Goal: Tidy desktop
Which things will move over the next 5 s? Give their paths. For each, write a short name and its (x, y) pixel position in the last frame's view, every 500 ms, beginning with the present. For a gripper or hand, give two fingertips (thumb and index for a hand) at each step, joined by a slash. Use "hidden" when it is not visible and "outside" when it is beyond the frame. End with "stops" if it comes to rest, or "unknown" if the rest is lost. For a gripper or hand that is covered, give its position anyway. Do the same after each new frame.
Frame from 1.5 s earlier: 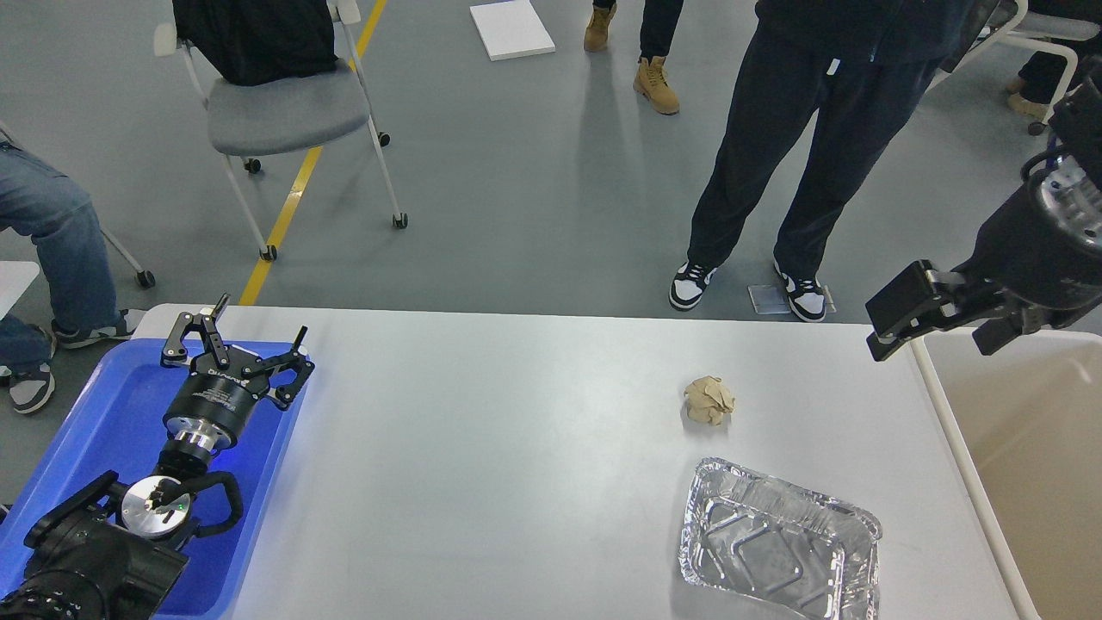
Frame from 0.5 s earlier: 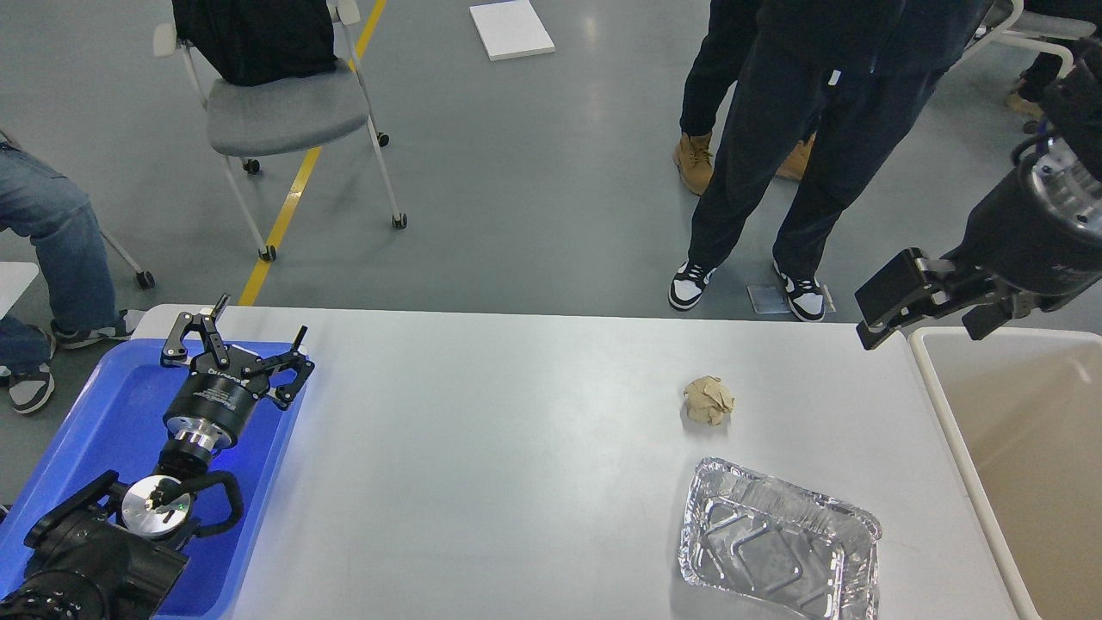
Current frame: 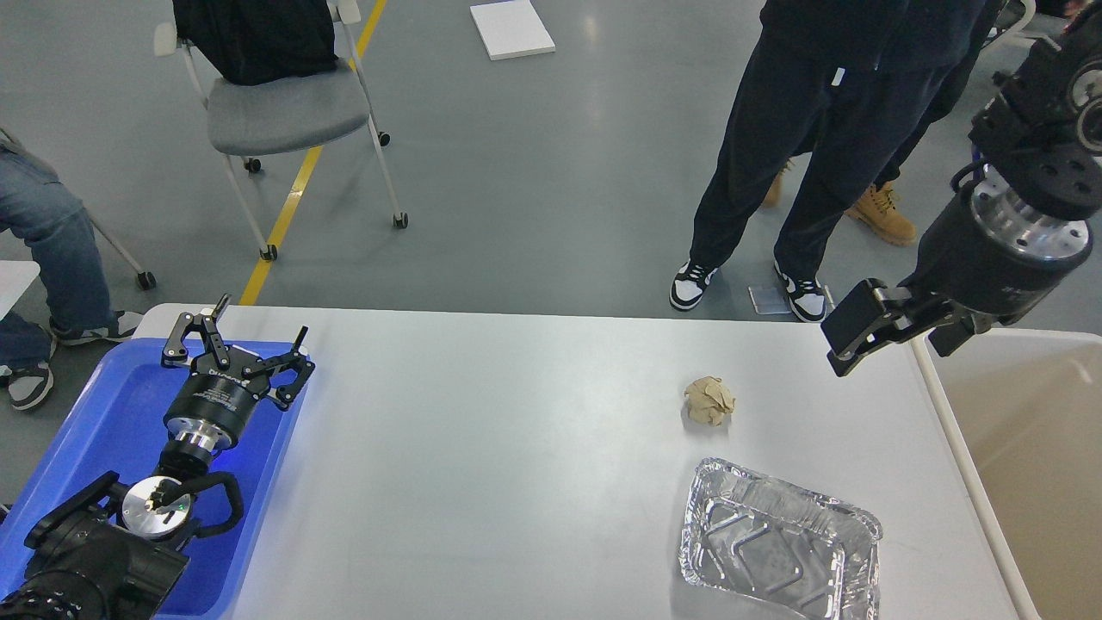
aluminum foil tray: (780, 542) (780, 542) (780, 542) (780, 542) (780, 542) (780, 543) (791, 546) (826, 546) (862, 489) (897, 433) (953, 325)
hand on the left: outside outside outside (788, 41)/(765, 66) (771, 76)/(756, 86) (766, 84)/(756, 91) (768, 84)/(757, 91) (765, 66)/(757, 73) (763, 42)/(756, 48) (761, 17)/(754, 24) (764, 5)/(757, 9)
hand on the right: outside outside outside (983, 87)/(980, 100) (950, 99)/(958, 108) (932, 95)/(938, 100) (932, 95)/(938, 100) (942, 80)/(950, 88) (954, 60)/(962, 69) (966, 39)/(973, 49) (973, 39)/(967, 53)
robot's right gripper: (815, 350)/(905, 336) (847, 422)/(933, 411) (864, 495)/(945, 499) (843, 520)/(919, 530) (848, 548)/(921, 557) (825, 556)/(886, 565) (854, 568)/(854, 568) (858, 564)/(858, 564) (888, 531)/(888, 531) (955, 406)/(955, 406) (1033, 284)/(1033, 284)

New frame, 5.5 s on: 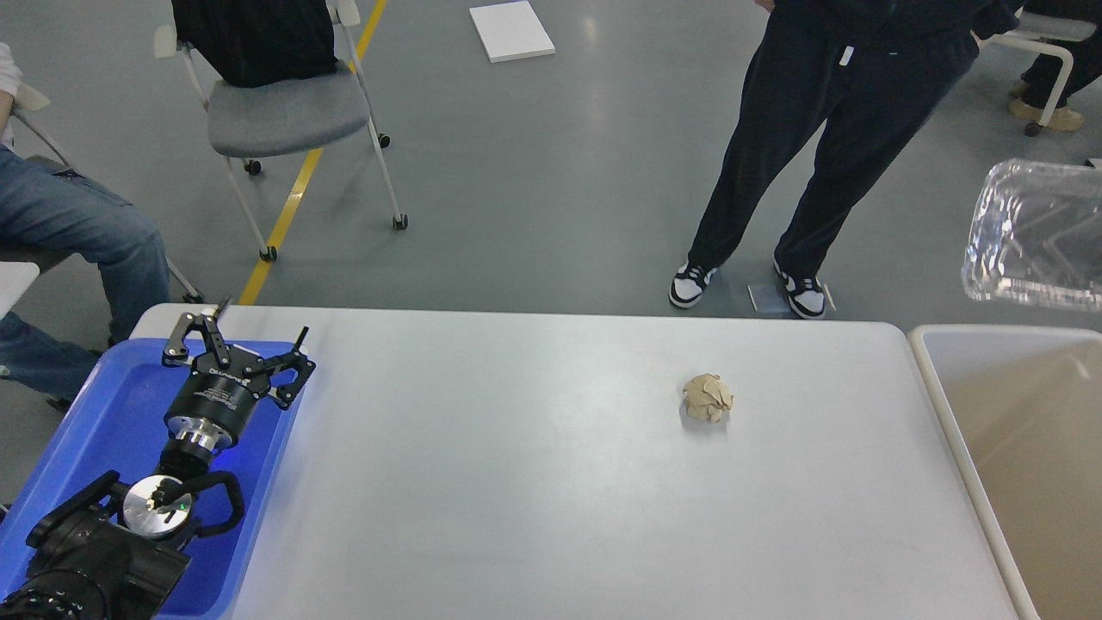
aluminum foil tray: (1064, 238) (1095, 195) (1098, 359) (1087, 446) hidden hidden hidden hidden hidden hidden hidden
hand on the right: (975, 38)/(981, 46) (1000, 16)/(1005, 26) outside outside outside (958, 63)/(962, 93) (974, 28)/(966, 42) (969, 46)/(964, 83) (971, 41)/(945, 67) (966, 67)/(957, 86) outside
robot's right gripper: outside outside outside outside outside outside outside (997, 192)/(1053, 246) (875, 241)/(958, 241) (832, 260)/(917, 243) (816, 338)/(901, 324)

